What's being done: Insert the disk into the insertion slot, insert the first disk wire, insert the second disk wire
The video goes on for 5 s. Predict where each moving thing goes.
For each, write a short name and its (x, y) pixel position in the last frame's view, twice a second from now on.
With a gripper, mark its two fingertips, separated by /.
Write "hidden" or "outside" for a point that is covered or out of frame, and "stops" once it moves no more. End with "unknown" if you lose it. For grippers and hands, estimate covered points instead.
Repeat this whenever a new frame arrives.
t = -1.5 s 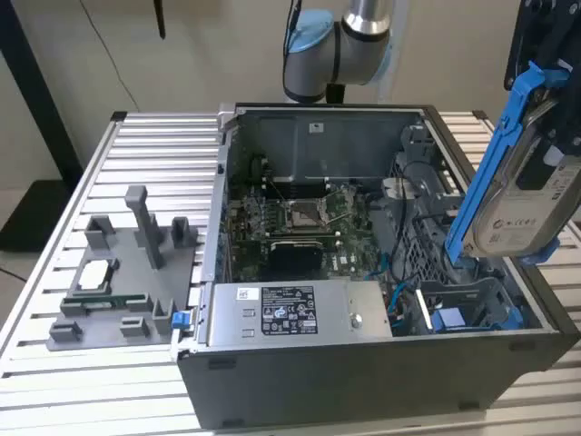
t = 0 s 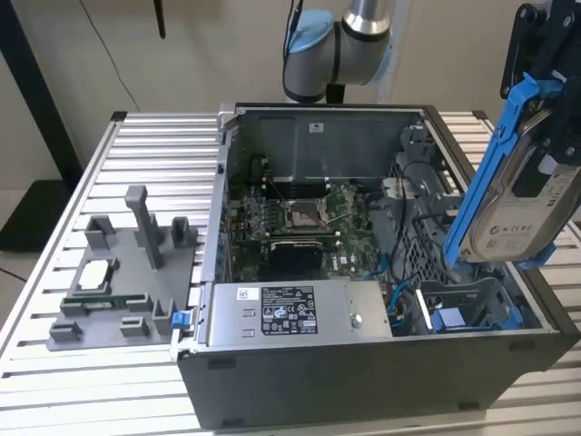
hard disk in blue caddy: (520, 177) (520, 178) (519, 178) (518, 181) (516, 184) (515, 188) (512, 192) (509, 197) (506, 203) (502, 209) (498, 216)
black two-finger gripper: (525, 193)/(519, 181) (524, 193)/(519, 182) (524, 194)/(518, 183) (522, 197)/(517, 185) (521, 200)/(515, 189) (518, 204)/(513, 193) (516, 208)/(511, 197) (513, 214)/(508, 202) (509, 219)/(504, 207) (504, 226)/(499, 214) (500, 233)/(495, 221)

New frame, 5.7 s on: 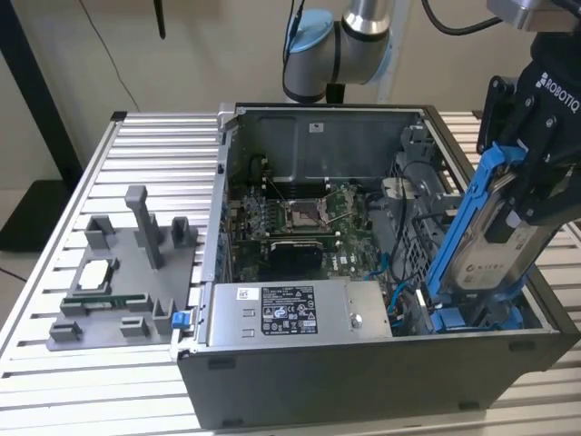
hard disk in blue caddy: (495, 226) (492, 231) (490, 235) (488, 237) (487, 240) (485, 246) (484, 250) (482, 254) (479, 261) (471, 279) (463, 298)
black two-finger gripper: (496, 240)/(490, 228) (492, 244)/(487, 233) (489, 248)/(483, 236) (487, 249)/(482, 237) (486, 251)/(481, 239) (483, 256)/(478, 244) (480, 260)/(475, 248) (478, 264)/(472, 252) (476, 267)/(470, 254) (477, 269)/(467, 248) (478, 270)/(464, 242)

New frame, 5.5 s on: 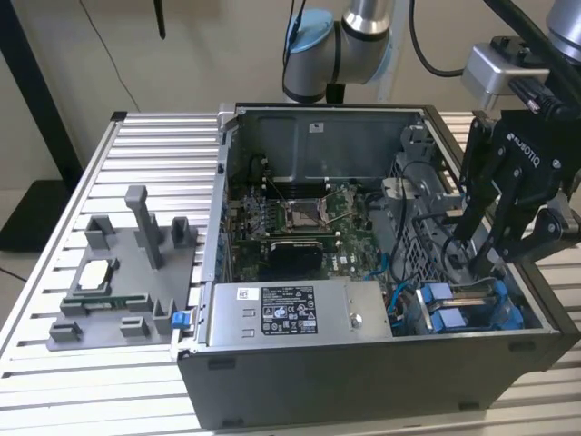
black two-finger gripper: (478, 272)/(461, 236) (475, 262)/(459, 227) (472, 252)/(456, 218) (468, 242)/(454, 210) (465, 232)/(451, 201) (460, 229)/(449, 200) (455, 226)/(446, 200) (450, 223)/(444, 200) (450, 220)/(446, 205) stops

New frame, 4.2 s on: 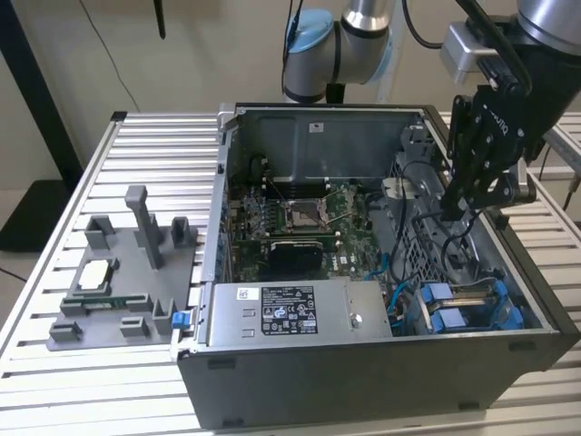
black disk cable: (428, 227) (428, 227) (429, 227) (429, 228) (430, 229) (431, 230) (431, 231) (433, 233) (435, 235) (437, 237) (440, 239)
black two-finger gripper: (449, 218)/(447, 209) (449, 218)/(447, 209) (450, 219)/(447, 210) (451, 222)/(448, 213) (453, 225)/(450, 216) (454, 229)/(451, 219) (456, 232)/(452, 223) (459, 238)/(455, 228) (462, 244)/(459, 234) (465, 250)/(462, 240) (468, 256)/(464, 246)

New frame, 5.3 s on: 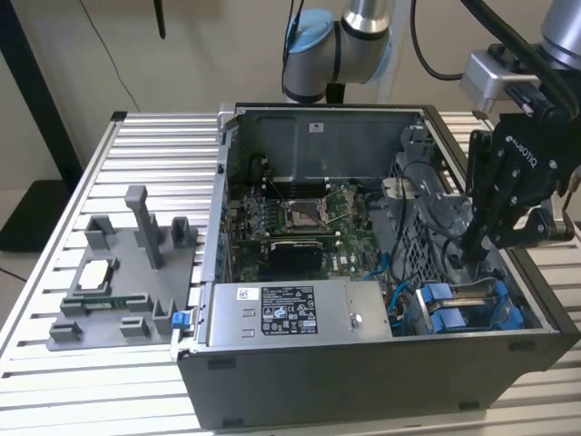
black disk cable: (441, 241) (443, 242) (446, 244) (449, 244) (453, 245) (457, 246) stops
black two-finger gripper: (469, 260)/(466, 250) (471, 266)/(467, 256) (473, 271)/(470, 261) (477, 273)/(473, 263) (480, 275)/(476, 265) (483, 279)/(479, 269) (485, 281)/(481, 271) (484, 281)/(480, 271) (483, 283)/(479, 273) stops

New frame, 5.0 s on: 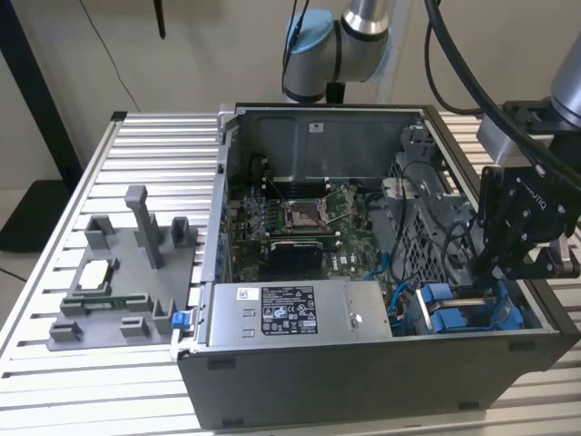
black two-finger gripper: (481, 286)/(478, 276) (481, 286)/(478, 276) (481, 286)/(477, 276) (480, 286)/(477, 276) (480, 286)/(477, 276) (480, 287)/(476, 277) (478, 288)/(475, 278) (478, 289)/(475, 278) (478, 291)/(475, 277) (489, 280)/(481, 262) (495, 273)/(485, 253)

